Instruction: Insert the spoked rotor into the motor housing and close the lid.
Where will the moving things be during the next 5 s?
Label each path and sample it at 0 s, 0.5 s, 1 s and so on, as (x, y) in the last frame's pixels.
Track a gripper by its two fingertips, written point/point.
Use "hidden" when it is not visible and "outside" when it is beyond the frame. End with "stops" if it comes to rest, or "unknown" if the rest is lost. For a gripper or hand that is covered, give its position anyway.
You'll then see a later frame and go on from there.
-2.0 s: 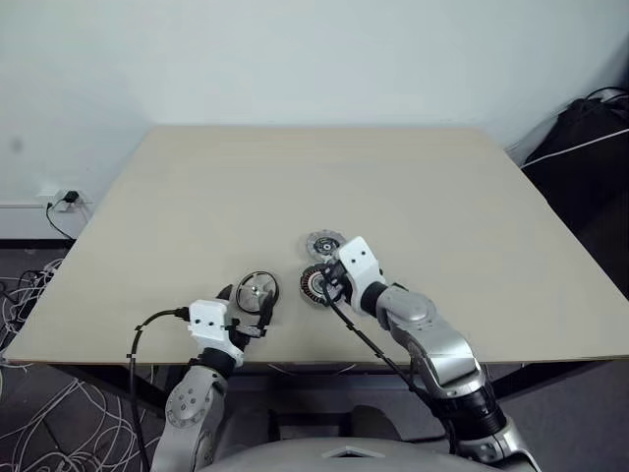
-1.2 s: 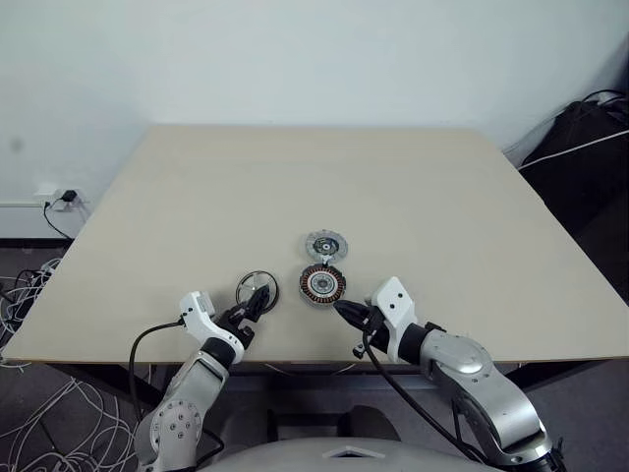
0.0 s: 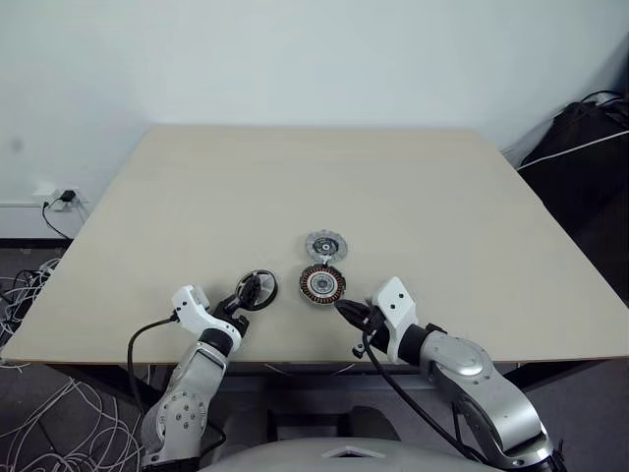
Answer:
spoked rotor: (257, 290) (258, 290) (267, 289) (266, 285) (256, 265) (296, 263) (320, 275) stops
left gripper: (254, 281)/(257, 275) (249, 286)/(252, 279) (265, 286)/(268, 279) (260, 283)/(263, 276) (250, 268)/(253, 262) (289, 269)/(292, 262) (312, 280)/(316, 273) (316, 282)/(319, 275) (318, 278)/(321, 270) (314, 271)/(316, 263) (316, 281)/(319, 274)

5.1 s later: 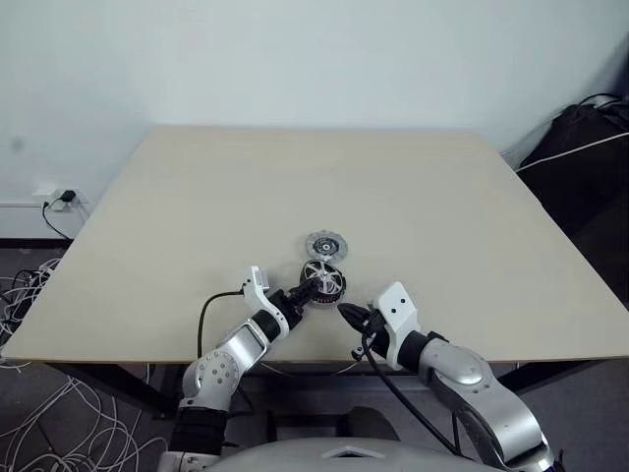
round grey motor lid: (326, 246) (326, 246) (326, 246) (326, 246) (326, 246) (323, 246) (323, 246) (323, 246) (328, 246) (335, 246) (341, 246)
left gripper: (316, 284)/(320, 277) (285, 281)/(292, 277) (267, 284)/(277, 282) (262, 290)/(269, 288) (268, 301)/(272, 299) (289, 317)/(293, 315) (291, 315)/(295, 313) (292, 313)/(297, 311) stops
right gripper: (337, 307)/(340, 304) (335, 302)/(338, 298) (327, 292)/(332, 287) (316, 280)/(322, 275) (309, 273)/(316, 268) (310, 276)/(318, 269) (316, 284)/(324, 271) (323, 293)/(330, 273) (329, 297)/(334, 275) (327, 295)/(332, 274) (326, 294)/(329, 274)

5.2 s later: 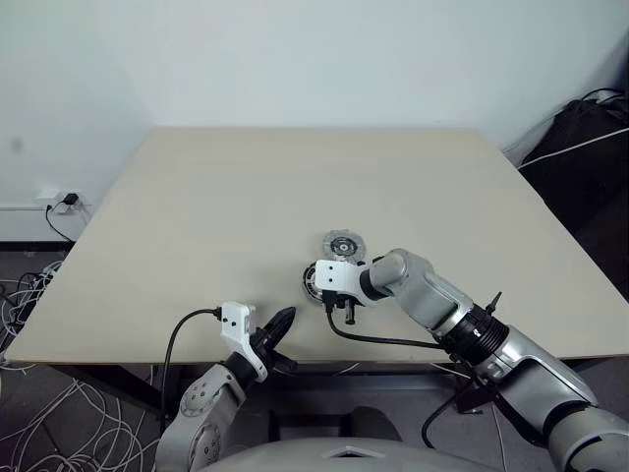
spoked rotor: (324, 281) (325, 284) (325, 287) (325, 290) stops
motor housing with copper coils: (325, 284) (326, 287) (326, 290) (326, 293) stops
round grey motor lid: (344, 246) hidden hidden hidden (374, 300) (375, 300) (375, 300) (376, 301) (376, 301) (377, 295) (352, 276)
left gripper: (292, 308)/(296, 307) (292, 310)/(297, 309) (292, 313)/(296, 312) (292, 317)/(296, 316) (292, 316)/(295, 315) (292, 316)/(296, 316) (292, 317)/(296, 317) (292, 318)/(297, 318) (295, 319)/(299, 319) stops
right gripper: (325, 294)/(328, 273) (320, 293)/(324, 275) (313, 293)/(319, 277) (307, 292)/(314, 279) (294, 280)/(310, 269) (337, 285)/(354, 275) (389, 319)/(397, 303) (398, 334)/(404, 315) (399, 321)/(404, 309) (396, 309)/(402, 301) (354, 286)/(357, 282)

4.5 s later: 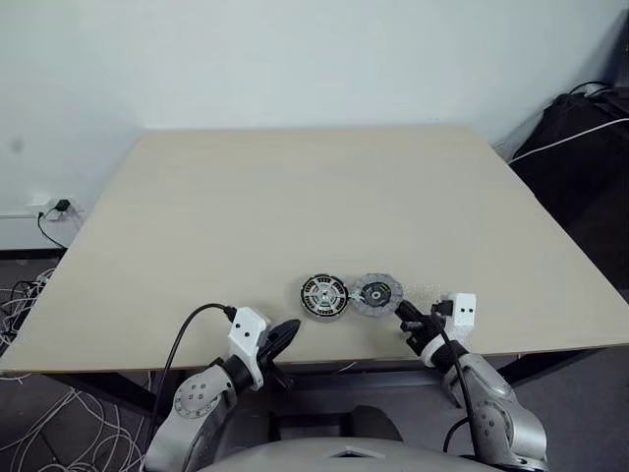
round grey motor lid: (377, 295) (352, 276) (326, 292) (325, 293) (325, 294) (325, 297) (326, 302) (327, 303) (328, 303) (329, 301) (324, 294)
left gripper: (297, 321)/(301, 321) (294, 323)/(298, 324) (294, 322)/(298, 323) (304, 304)/(308, 305) (291, 306)/(295, 307) (277, 310)/(281, 310) (276, 309)/(280, 309) (280, 311)/(284, 312) (273, 314)/(277, 314) (270, 312)/(273, 312) (271, 300)/(274, 301)
right gripper: (396, 309)/(402, 301) (354, 286)/(357, 282) (327, 291)/(331, 288) (322, 290)/(334, 281) (314, 295)/(333, 278) (311, 296)/(331, 277) (317, 287)/(330, 277) (318, 281)/(333, 270) (318, 301)/(335, 276) (318, 315)/(335, 282) (317, 322)/(333, 288)

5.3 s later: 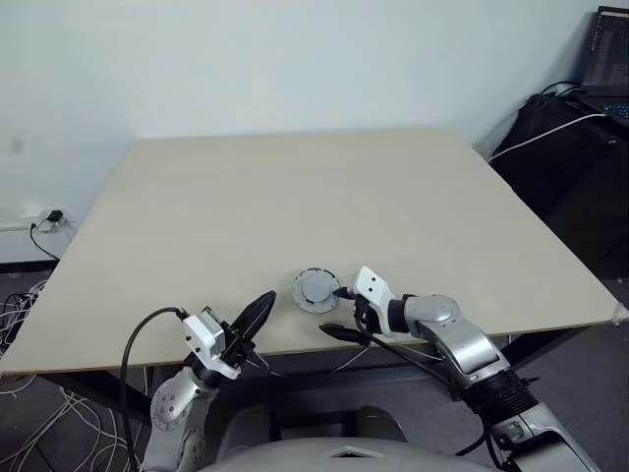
left gripper: (272, 291)/(275, 293) (269, 273)/(272, 274) (261, 274)/(265, 275) (259, 274)/(263, 275) (257, 275)/(261, 275) (257, 277)/(260, 277) (257, 280)/(260, 280) (256, 284)/(260, 285) stops
right gripper: (318, 327)/(333, 292) (314, 322)/(329, 287) (306, 306)/(324, 274) (296, 305)/(320, 277) (294, 308)/(317, 281) (296, 305)/(317, 280) (298, 306)/(318, 280) (299, 307)/(319, 280) stops

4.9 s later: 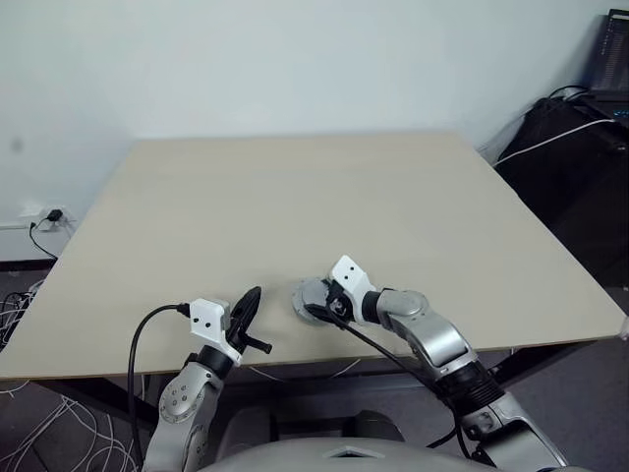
left gripper: (258, 287)/(261, 287) (258, 284)/(262, 285) (263, 276)/(267, 277) (285, 267)/(289, 269) (298, 279)/(302, 282) stops
right gripper: (304, 306)/(322, 280) (303, 305)/(322, 280) (302, 305)/(322, 279) (301, 305)/(320, 278) (303, 306)/(324, 281) (318, 314)/(344, 292) (335, 306)/(368, 296) (327, 288)/(355, 294) (325, 295)/(332, 302) (320, 295)/(331, 312) (317, 292)/(330, 318)

